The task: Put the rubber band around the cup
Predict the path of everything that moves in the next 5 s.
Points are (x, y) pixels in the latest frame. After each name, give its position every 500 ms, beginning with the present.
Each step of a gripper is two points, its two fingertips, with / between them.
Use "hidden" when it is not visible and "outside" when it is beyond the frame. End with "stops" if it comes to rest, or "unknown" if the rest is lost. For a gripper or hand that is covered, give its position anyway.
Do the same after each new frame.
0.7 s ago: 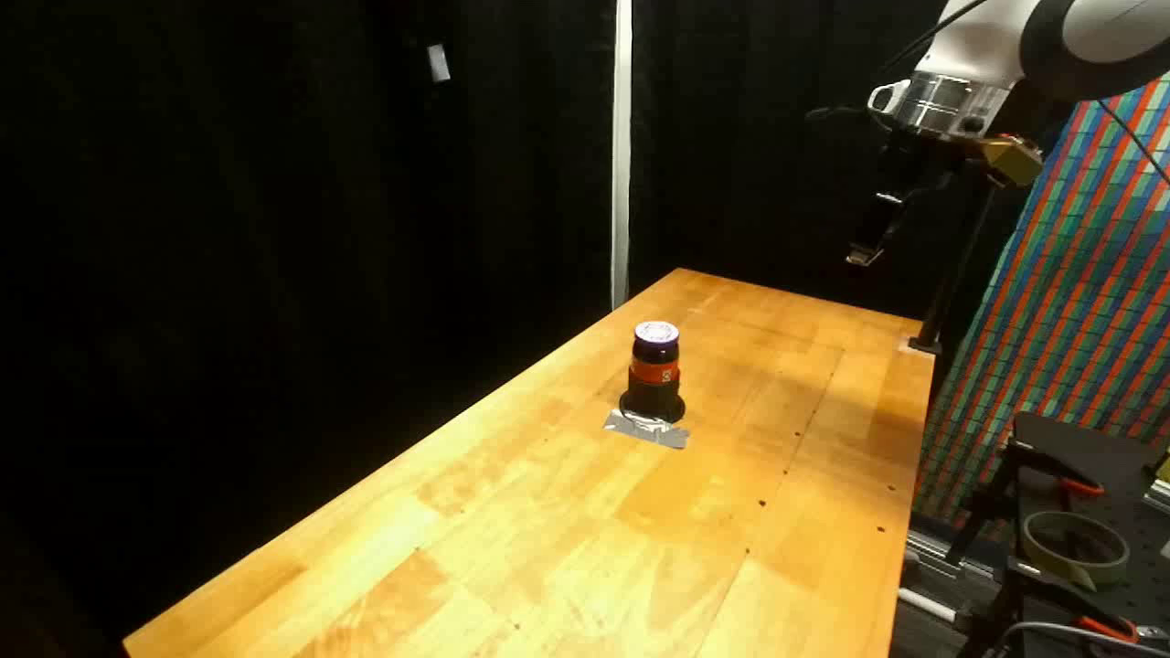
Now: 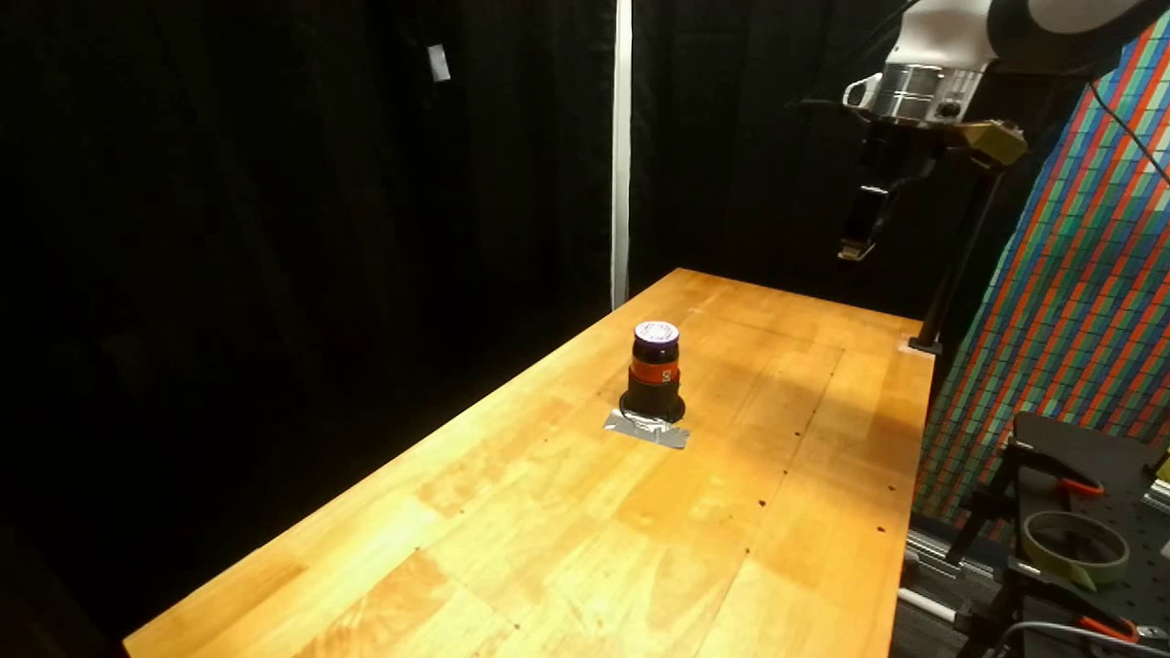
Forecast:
thin rubber band: (856, 250) (774, 256) (703, 270) (647, 298) (633, 318) (640, 328) (650, 324) (656, 328) (664, 334) (669, 340) (667, 347)
gripper: (858, 256)/(843, 274) (797, 255)/(783, 274) (708, 270)/(682, 292) (659, 299)/(631, 321) (650, 318)/(623, 339) (661, 333)/(635, 353) (673, 337)/(645, 354) (678, 341)/(650, 358) (682, 343)/(654, 361) (704, 343)/(676, 361) (700, 350)/(678, 362)

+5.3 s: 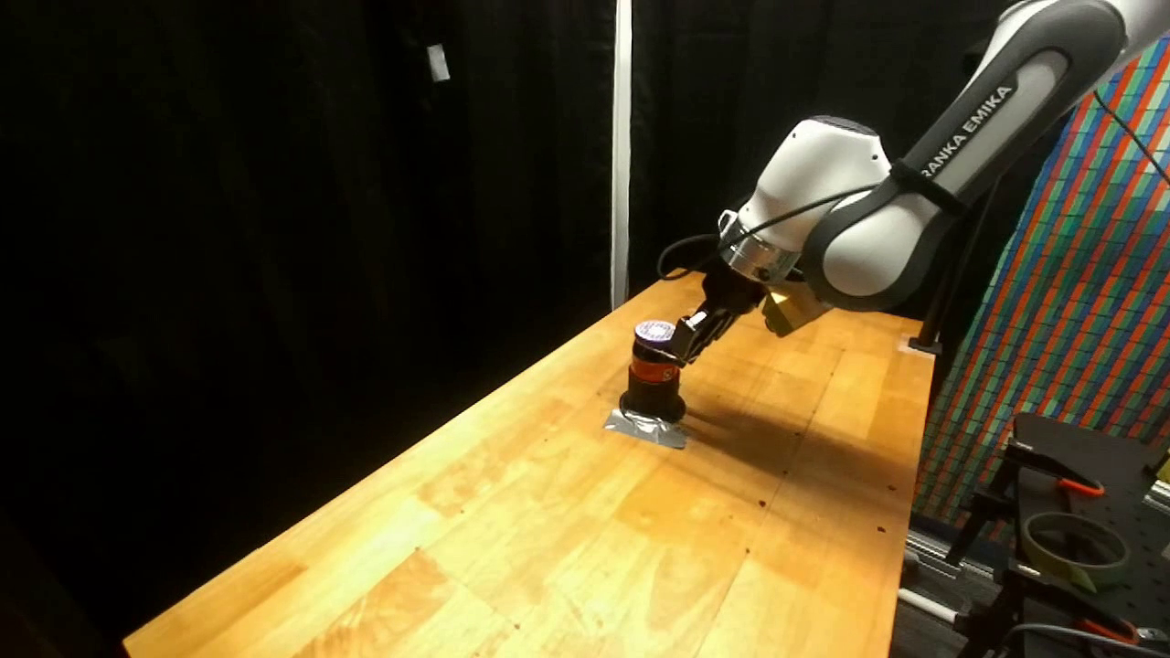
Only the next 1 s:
gripper: (687, 359)/(675, 365) (685, 329)/(682, 330) (659, 333)/(657, 334)

